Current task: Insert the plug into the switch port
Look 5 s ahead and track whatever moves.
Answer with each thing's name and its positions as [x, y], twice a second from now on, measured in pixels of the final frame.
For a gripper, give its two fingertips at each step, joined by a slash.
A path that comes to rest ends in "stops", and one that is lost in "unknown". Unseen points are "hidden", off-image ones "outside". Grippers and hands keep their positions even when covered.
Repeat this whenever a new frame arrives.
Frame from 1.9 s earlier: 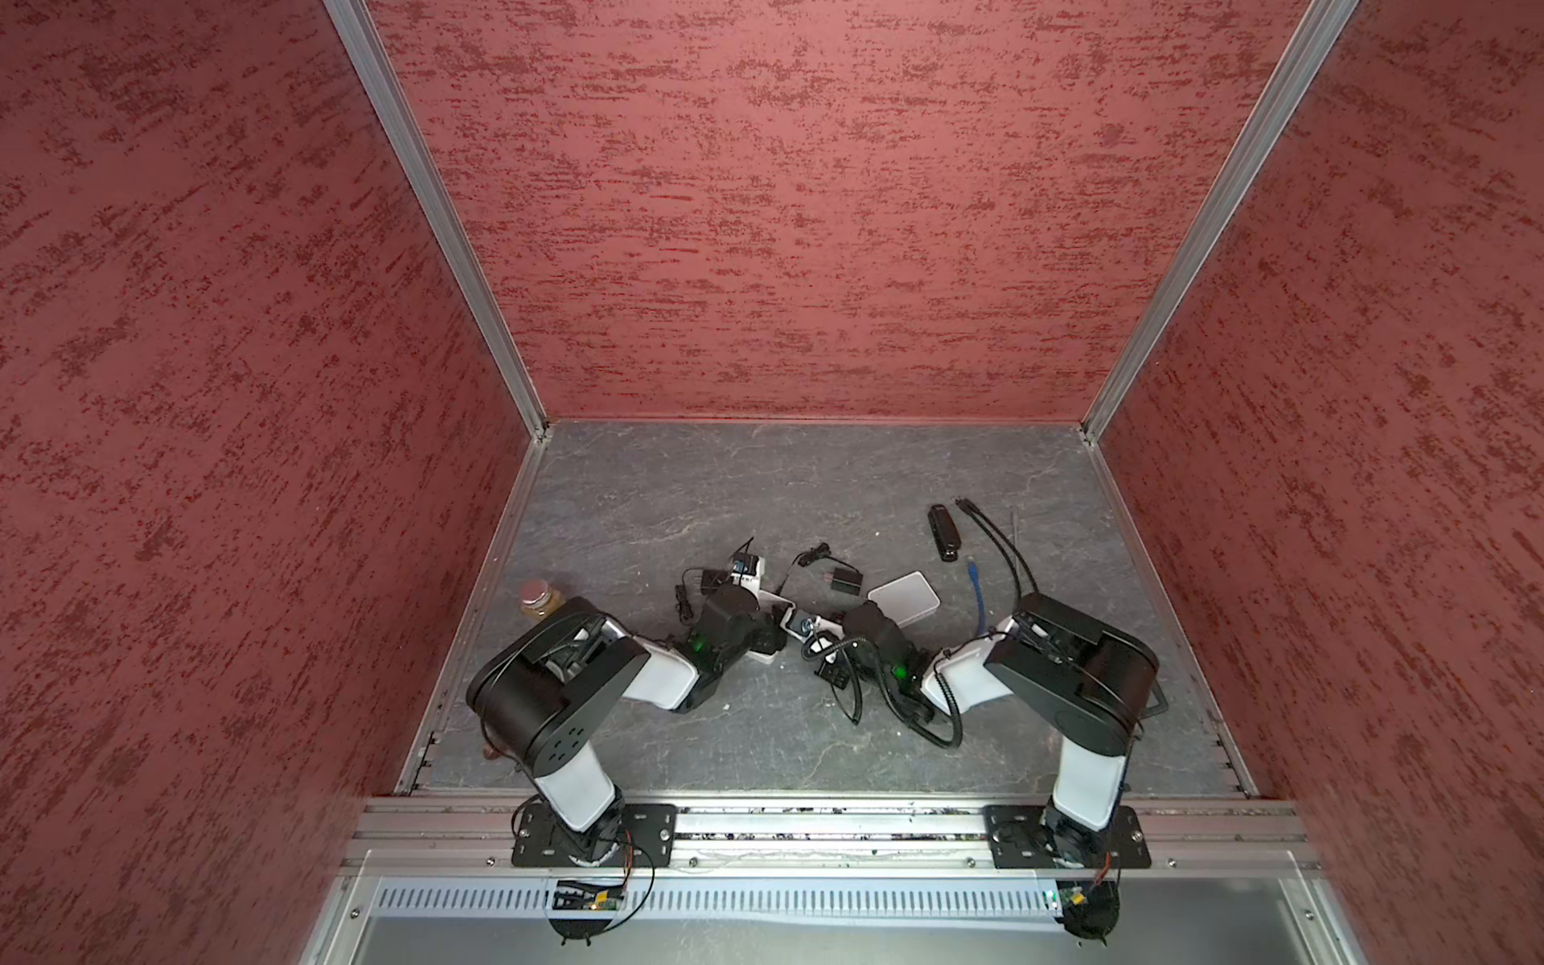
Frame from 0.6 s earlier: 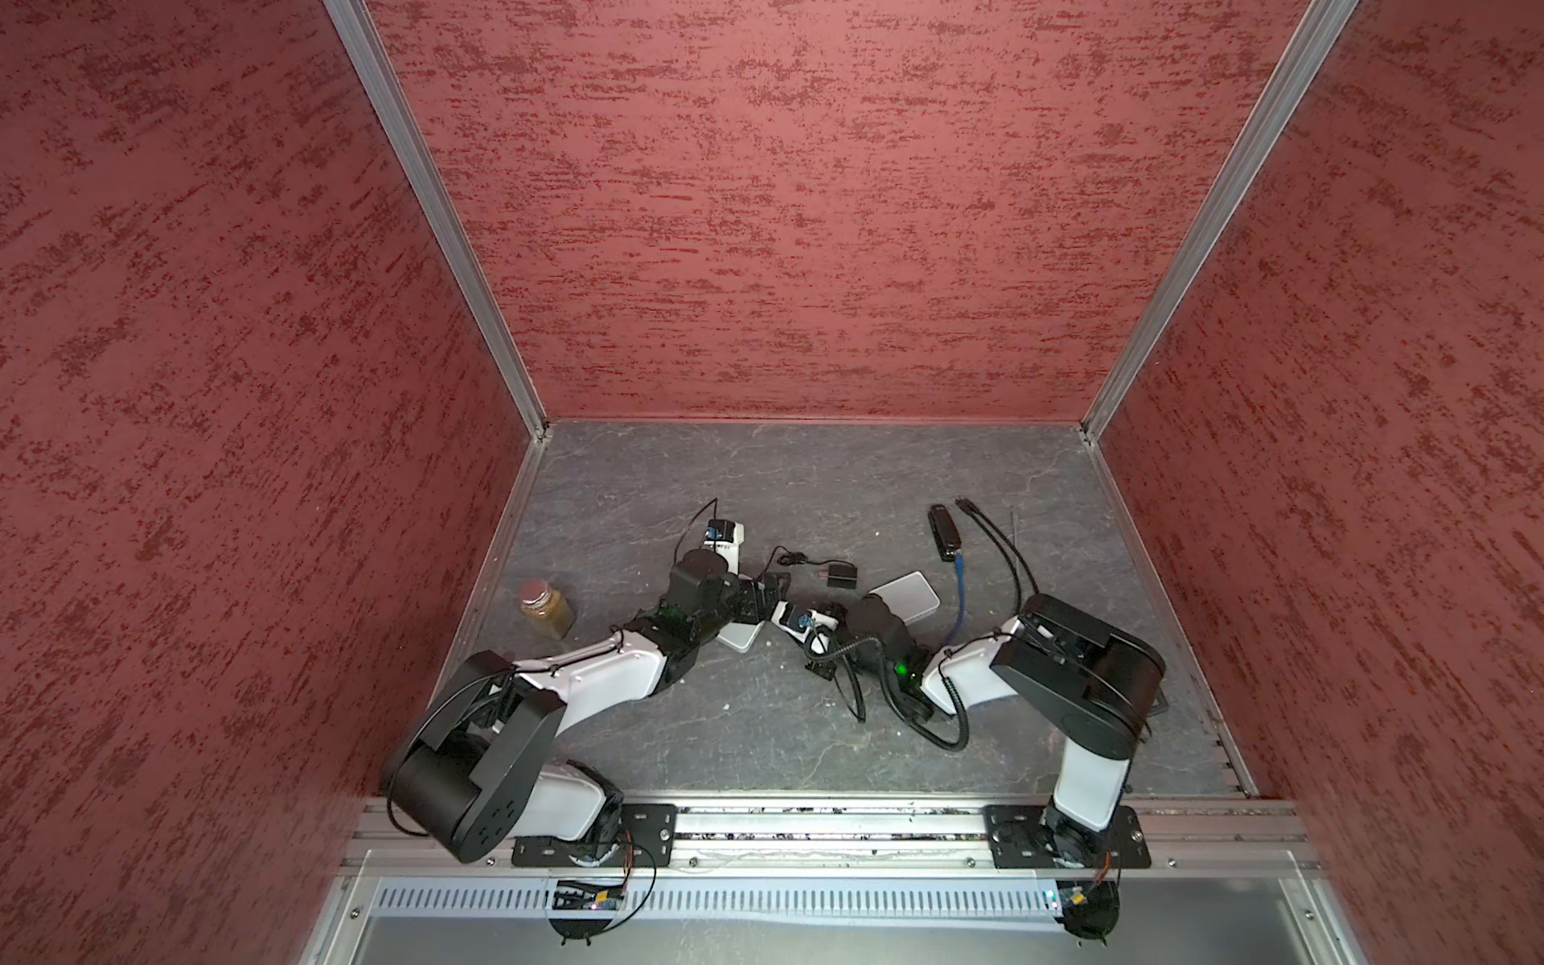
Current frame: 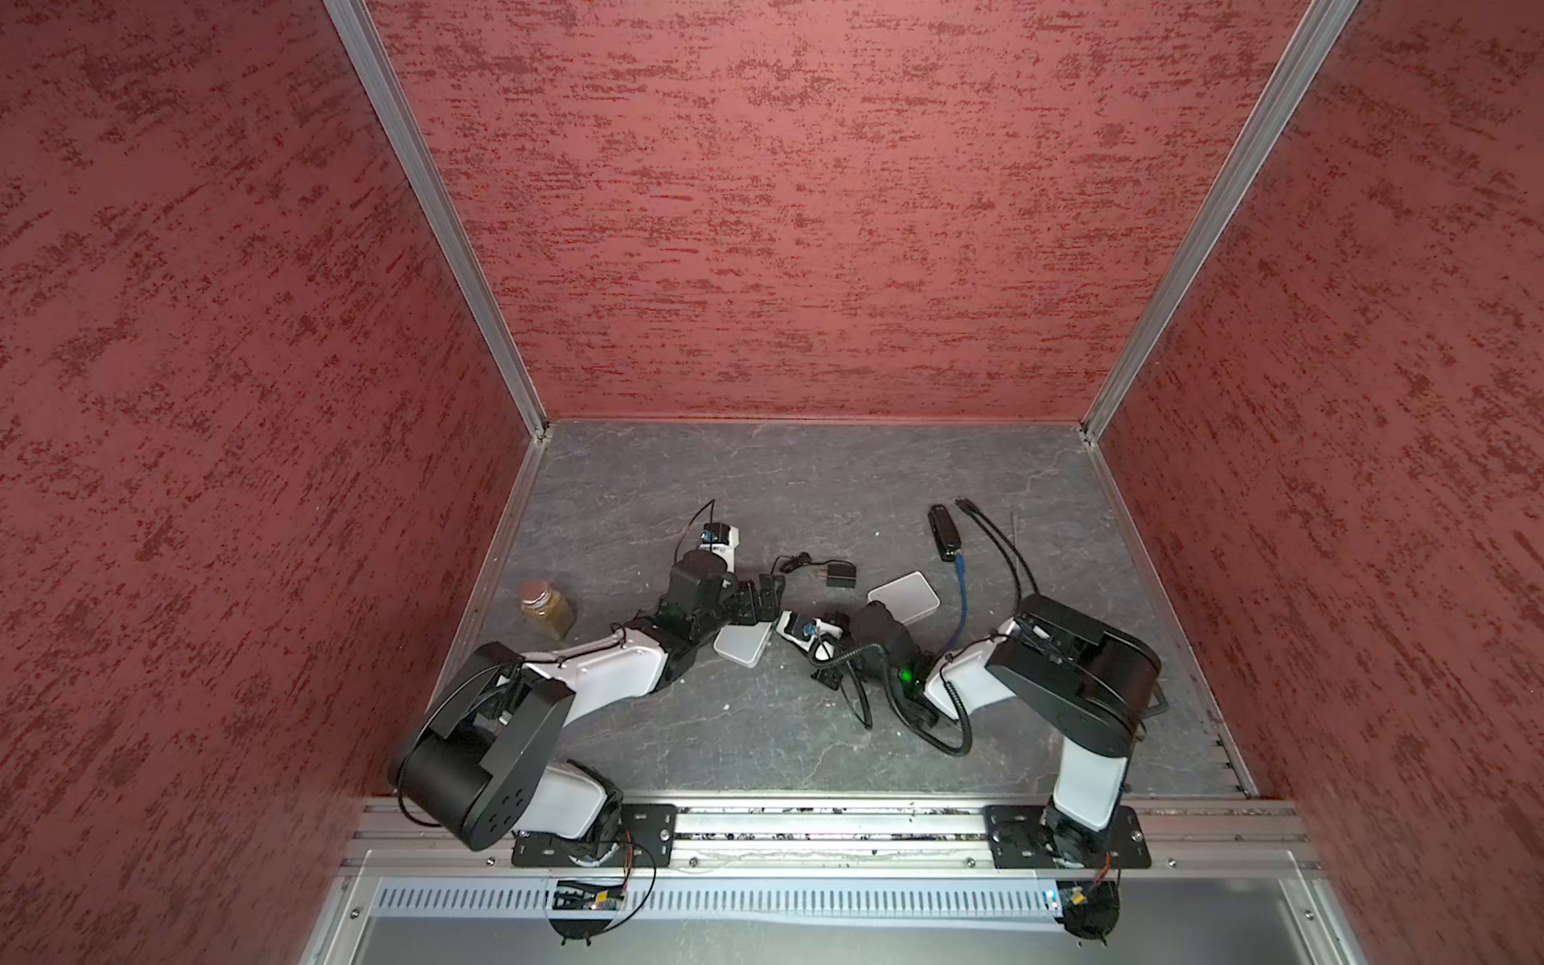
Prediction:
robot's left gripper: [733, 580]/[783, 581] [728, 572]/[779, 574] [708, 584]/[762, 584] [703, 593]/[761, 593] [741, 606]/[799, 627] [805, 631]/[849, 666] [866, 664]/[891, 695] [885, 681]/[898, 700] [890, 680]/[901, 696] [882, 678]/[886, 684] [849, 641]/[854, 647]
robot's right gripper: [786, 635]/[788, 629] [791, 639]/[794, 632] [787, 619]/[802, 593] [802, 566]/[824, 549] [869, 553]/[896, 544] [904, 564]/[928, 557] [912, 560]/[933, 554] [932, 561]/[952, 556] [931, 562]/[951, 557] [930, 549]/[949, 545] [900, 531]/[917, 522]

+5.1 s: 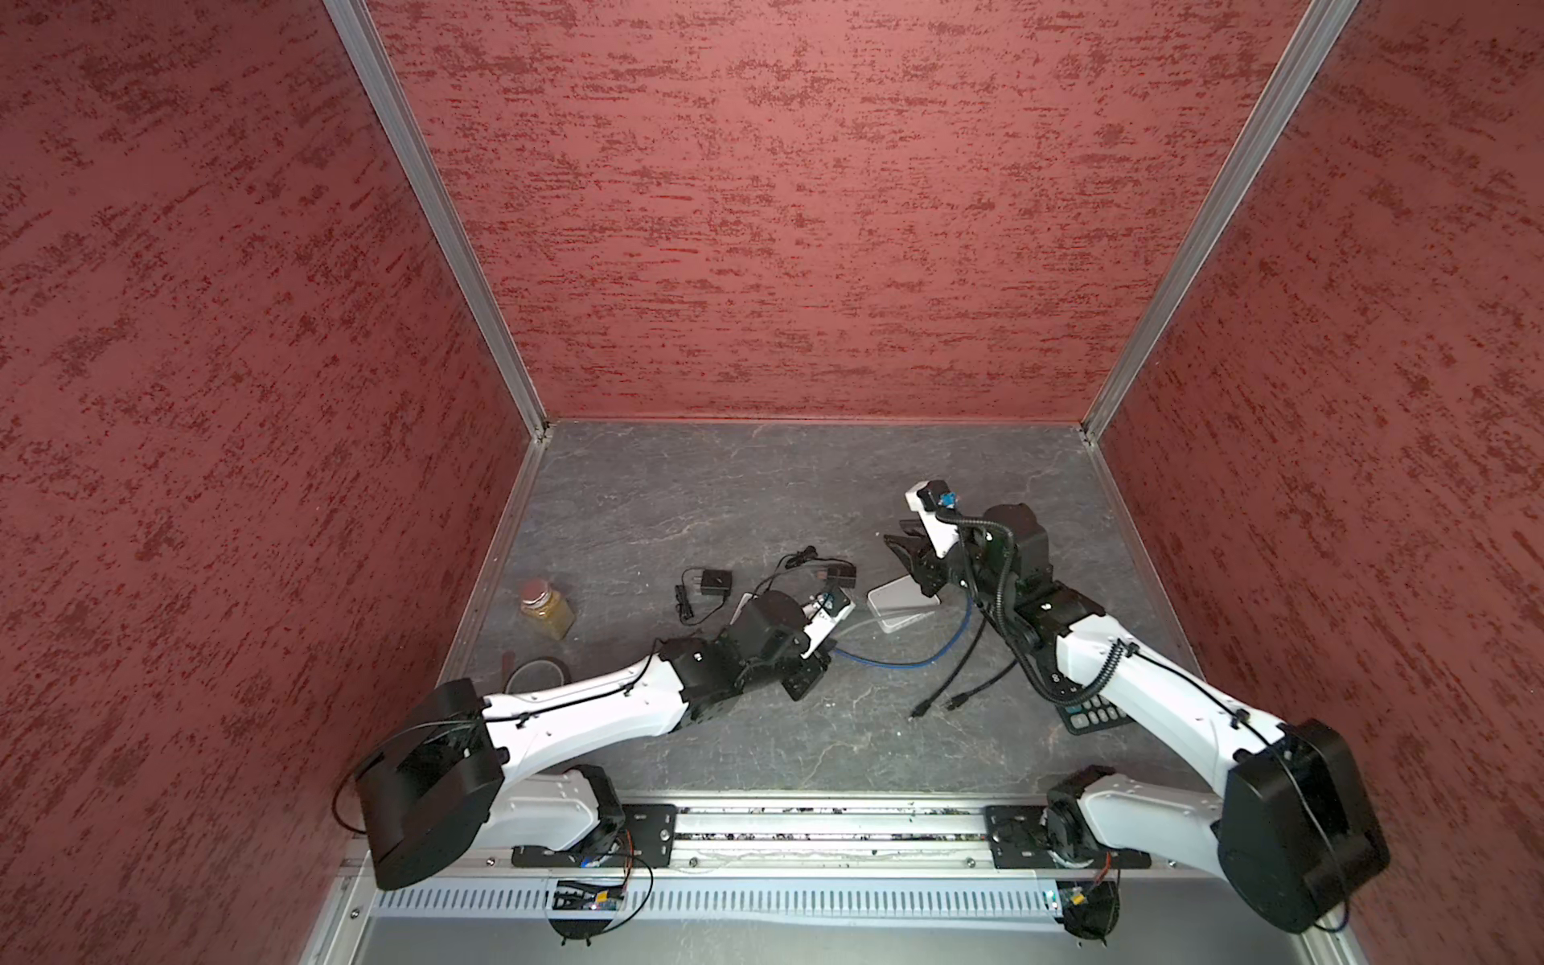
grey ethernet cable: [902, 613] [893, 620] [894, 625] [898, 627] [898, 627] [898, 628] [901, 633] [913, 642] stops
robot's left gripper: [829, 638]/[834, 644] [813, 654]/[817, 660] [828, 634]/[832, 641] [840, 635]/[843, 642] [841, 633]/[844, 640] [841, 632]/[843, 639] [797, 591]/[829, 632] [741, 602]/[782, 617] [710, 631]/[752, 633] [726, 628]/[764, 630] [736, 627]/[770, 628]
robot's right gripper: [887, 536]/[902, 524] [865, 605]/[868, 579] [859, 638]/[857, 615] [851, 641]/[848, 620] [849, 639]/[847, 624] [848, 637]/[846, 631] [843, 652]/[843, 645] [821, 662]/[822, 656] [804, 663]/[805, 657] stops

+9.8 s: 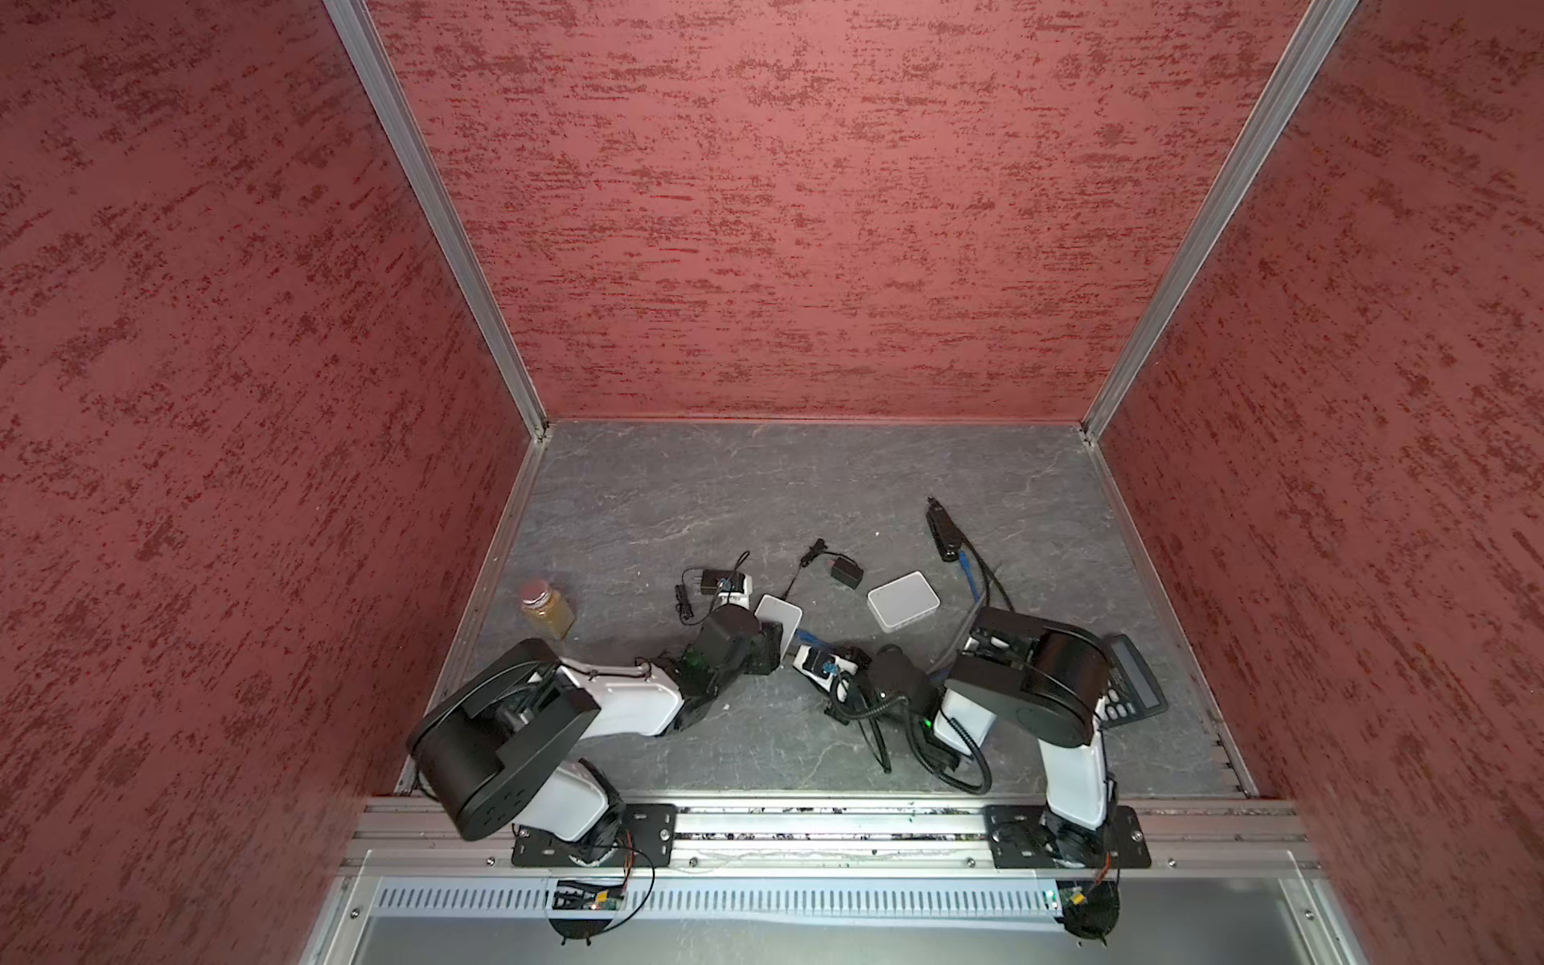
white network switch: [774, 630] [769, 611] [766, 590] [770, 560] [771, 550] stops
blue ethernet cable: [922, 642] [919, 636] [915, 628] [905, 610] stops
grey ethernet cable: [926, 647] [922, 641] [916, 634] [898, 618] [889, 615] stops
black power adapter with cord: [830, 565] [831, 559] [833, 552] [835, 540] stops
robot's left gripper: [751, 629]/[784, 630] [731, 622]/[784, 623] [716, 607]/[769, 605] [705, 621]/[758, 619] [689, 622]/[743, 616] [666, 633]/[720, 618] [647, 635]/[697, 610] [652, 613]/[691, 595] [658, 586]/[684, 575] [673, 581]/[687, 576] [683, 575]/[685, 575]
robot's right gripper: [796, 665]/[799, 660] [786, 648]/[788, 643] [789, 620]/[792, 616] [788, 585]/[792, 582] [785, 567]/[791, 562] [782, 568]/[802, 552] [806, 527]/[829, 518] [812, 548]/[831, 542] [809, 564]/[826, 557] stops

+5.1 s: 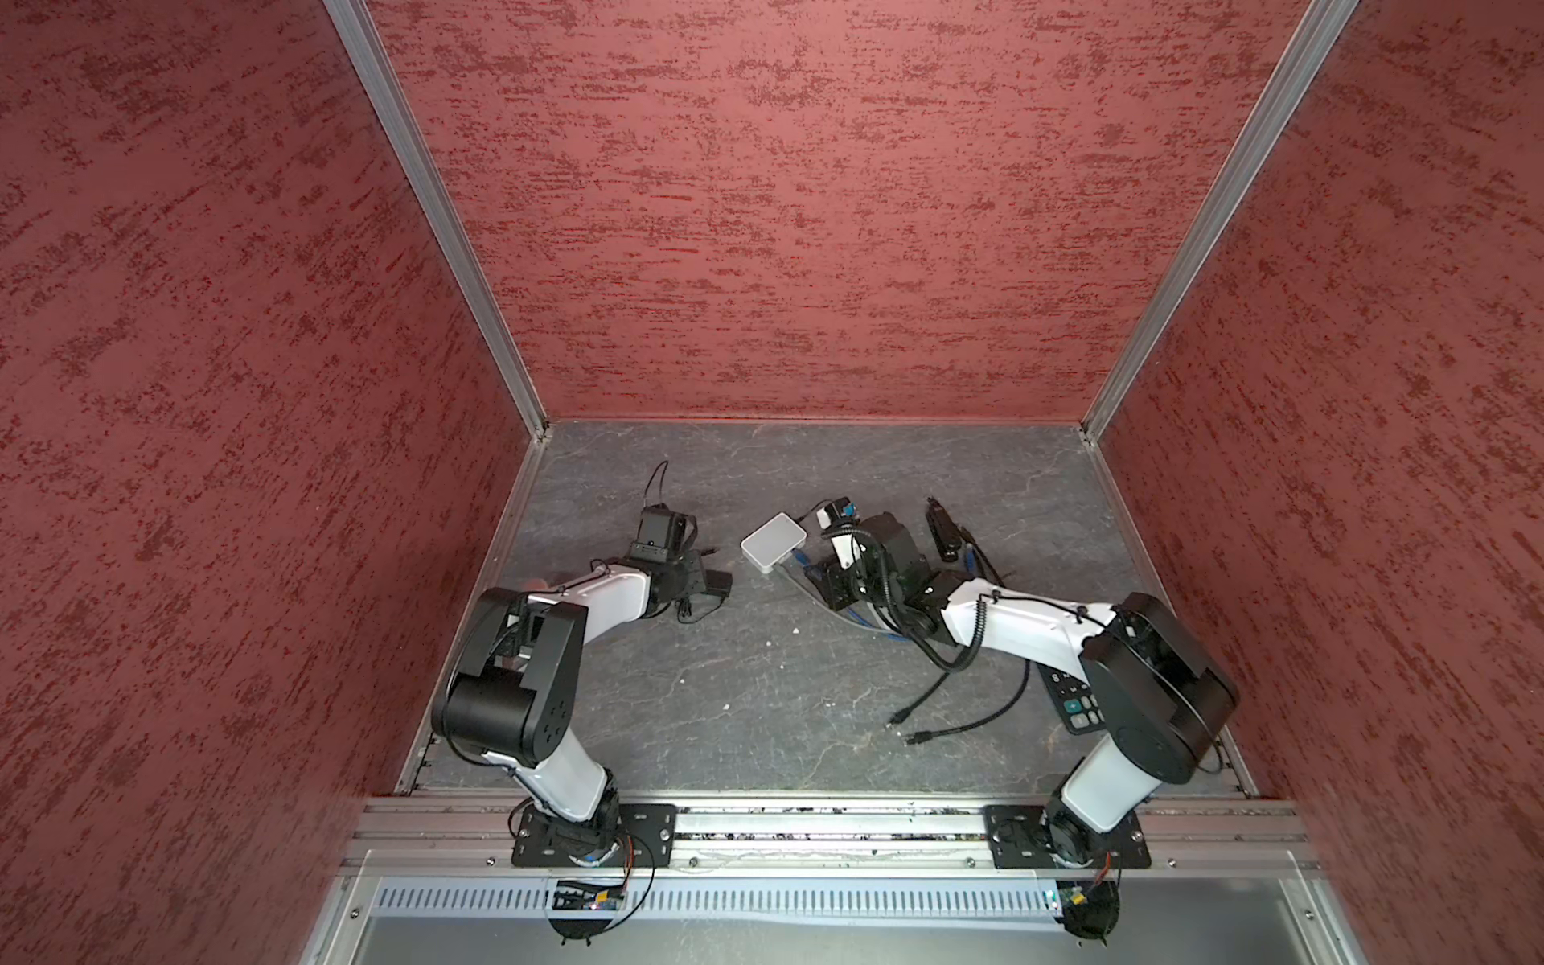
black power adapter with cord: [707, 586] hidden hidden [774, 586] [779, 590] [784, 594] [787, 596] [786, 582] [788, 562] [806, 565] [811, 565]
robot's left gripper: [686, 575]/[688, 575] [756, 550]/[757, 550] [780, 571]/[781, 572] [807, 583]/[807, 584] [818, 591]/[818, 593] [819, 594]/[819, 596] [817, 593]/[818, 594] [806, 563]/[827, 612] [812, 553]/[848, 610] [842, 586]/[877, 632] [865, 590]/[893, 623]
robot's right gripper: [808, 569]/[824, 561] [809, 562]/[825, 553] [849, 576]/[863, 567] [833, 606]/[842, 598] [831, 610]/[837, 606] [831, 614]/[838, 609] [834, 615]/[837, 613] [826, 596]/[828, 595] [834, 531]/[836, 530] [841, 522]/[843, 521] [852, 526]/[854, 525]

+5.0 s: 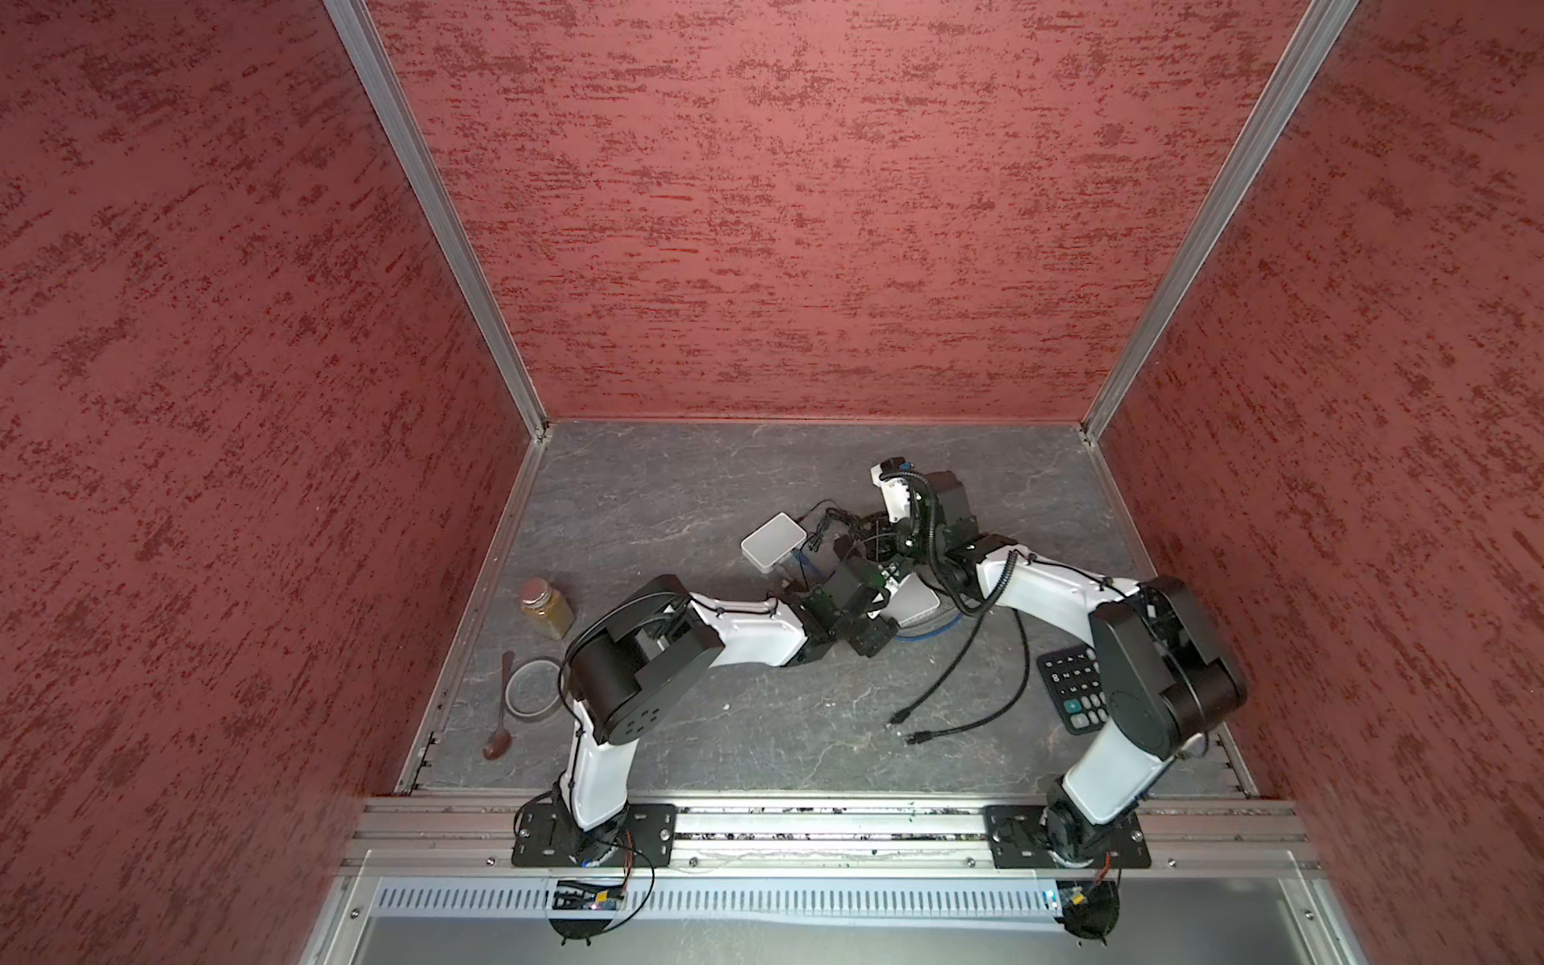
white network switch: [905, 601] [909, 599] [912, 598] [912, 598] [917, 601] [919, 603] [912, 602] [904, 601] [904, 618] [847, 657] [803, 668]
black power adapter with cord: [811, 565] [811, 566] [811, 567] [811, 567] [818, 567] [818, 567] [817, 567] [816, 567] [810, 573] [804, 588] [803, 596]
robot's left gripper: [865, 590]/[893, 623] [868, 595]/[894, 623] [877, 584]/[906, 624] [886, 576]/[912, 620] [894, 581]/[917, 624] [897, 587]/[916, 624] [898, 591]/[915, 627] [887, 587]/[906, 624] [883, 593]/[902, 633] [821, 651]/[847, 688] [769, 663]/[803, 691]

